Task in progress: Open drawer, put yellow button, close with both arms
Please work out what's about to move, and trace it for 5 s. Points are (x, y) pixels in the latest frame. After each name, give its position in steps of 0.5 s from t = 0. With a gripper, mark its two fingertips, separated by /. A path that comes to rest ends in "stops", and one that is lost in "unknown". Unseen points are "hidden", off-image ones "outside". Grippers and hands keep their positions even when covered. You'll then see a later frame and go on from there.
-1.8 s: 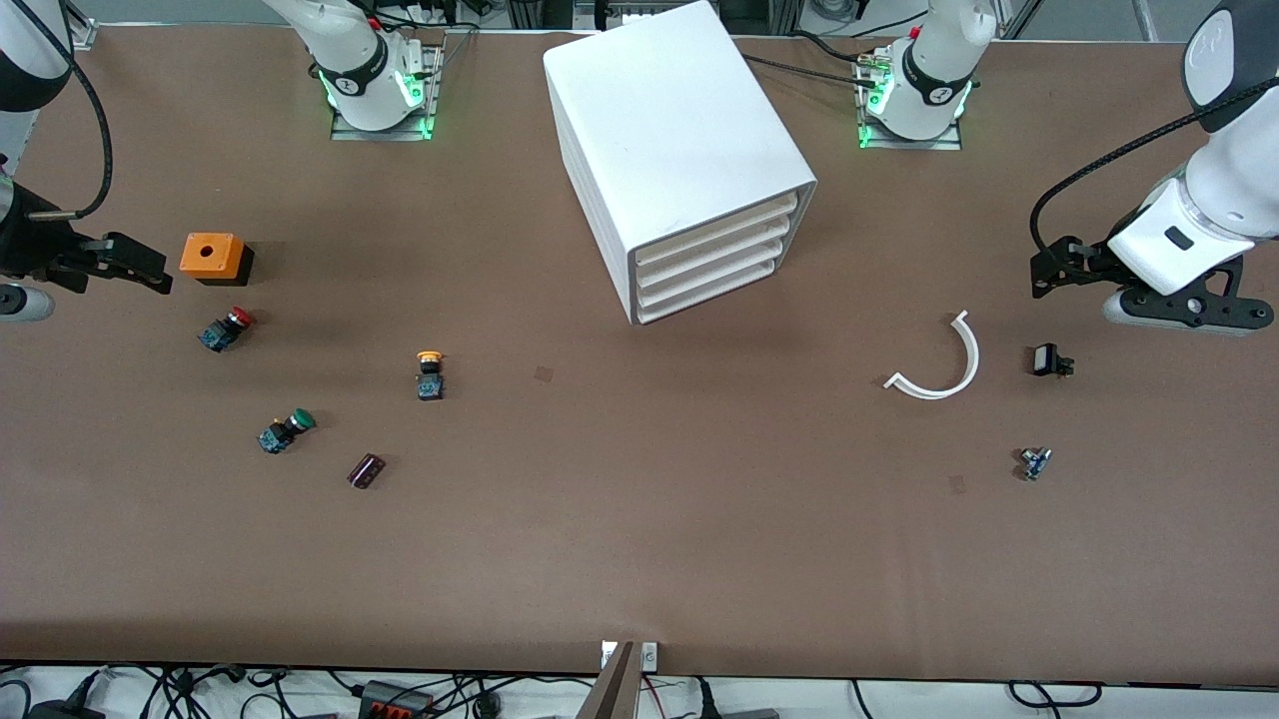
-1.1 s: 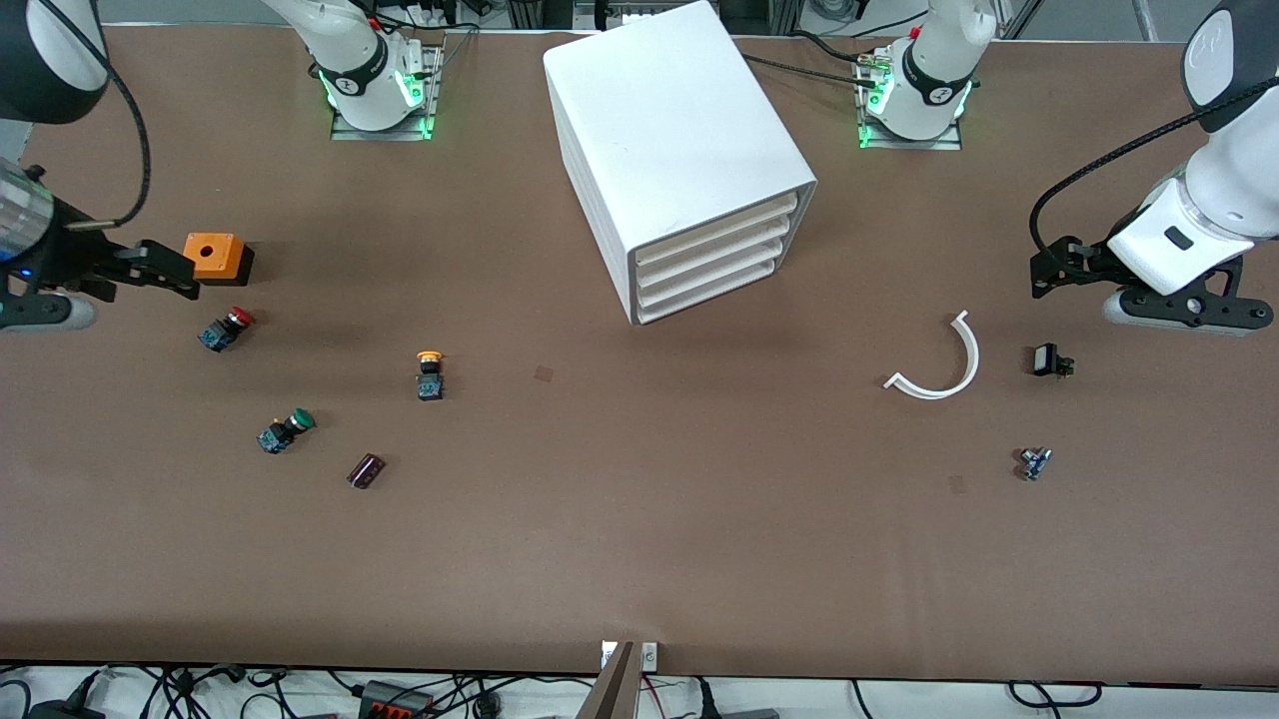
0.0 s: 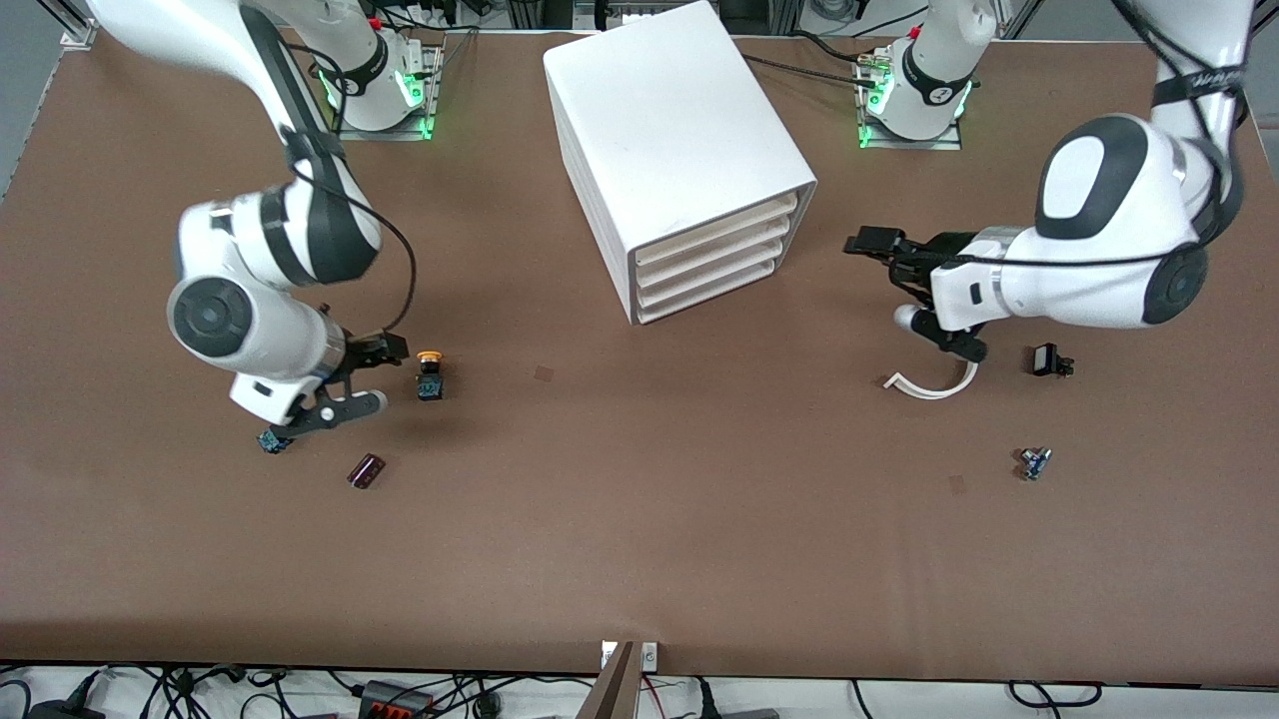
yellow push button: (430, 375) (430, 375) (430, 375) (430, 375) (430, 376) (428, 395) hidden hidden (646, 300) (704, 283) (730, 276)
white drawer: (697, 172) (697, 172) (697, 172) (697, 172) (699, 175) (726, 242) (743, 278) stops
robot's left gripper: (846, 245)/(890, 271) (778, 227)/(794, 260) (755, 211)/(761, 239) (743, 208)/(746, 222) (743, 213)/(743, 218) (773, 279)/(773, 283) (793, 315)/(798, 329) (825, 314)/(850, 342) (889, 319)/(941, 333) (921, 331)/(981, 333) (923, 332)/(984, 333)
robot's right gripper: (333, 375)/(393, 359) (389, 383)/(442, 368) (393, 387)/(445, 374) (398, 386)/(444, 374) (414, 383)/(443, 376) (414, 410)/(437, 404) (441, 427)/(468, 417) (542, 365)/(570, 351) (631, 309)/(659, 296) (687, 292)/(714, 280) (715, 284)/(739, 272)

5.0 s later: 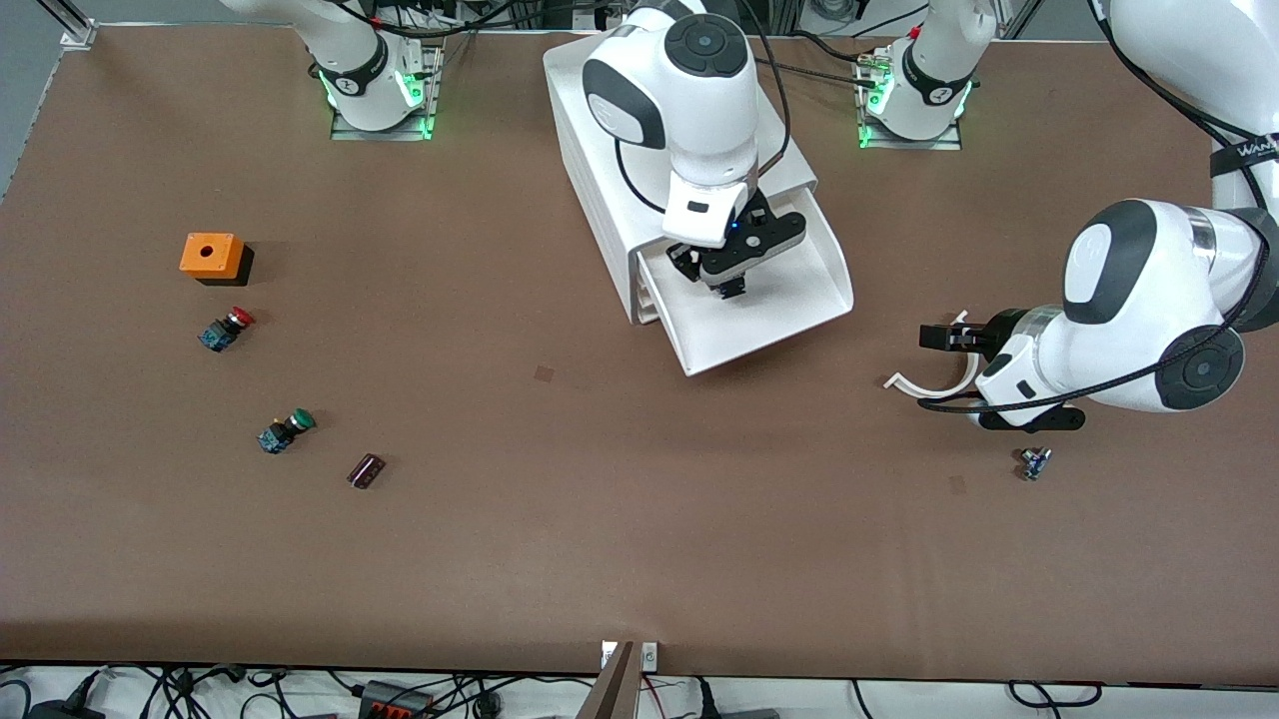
white drawer: (743, 278) (743, 278) (743, 278) (743, 278) (743, 276) (728, 243) (713, 210) (701, 183) stops
robot's left gripper: (923, 332)/(984, 333) (923, 332)/(984, 333) (923, 332)/(984, 333) (887, 349)/(949, 346) (790, 376)/(848, 363) (749, 347)/(806, 335) (722, 292)/(778, 283) (702, 265)/(758, 258) (707, 266)/(764, 258) (845, 336)/(909, 329) (950, 341)/(1022, 346)
robot's right gripper: (712, 284)/(737, 272) (720, 288)/(745, 276) (703, 297)/(757, 271) (637, 313)/(704, 291) (458, 375)/(531, 370) (290, 408)/(362, 417) (234, 411)/(306, 421) (126, 372)/(199, 389) (16, 335)/(99, 342) (48, 307)/(127, 312) (61, 283)/(138, 288)

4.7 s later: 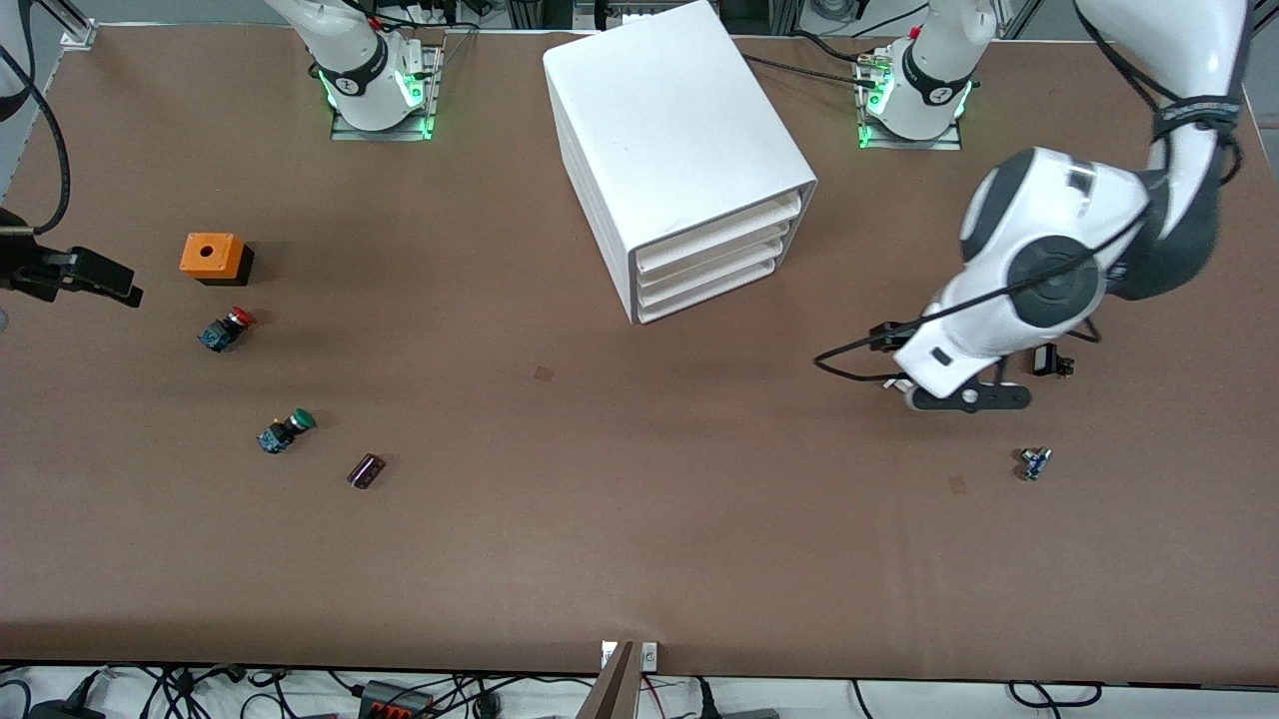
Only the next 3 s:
robot's left gripper: (883, 343)/(950, 342) (985, 321)/(1060, 329) (1048, 284)/(1123, 291) (1043, 266)/(1121, 275) stops

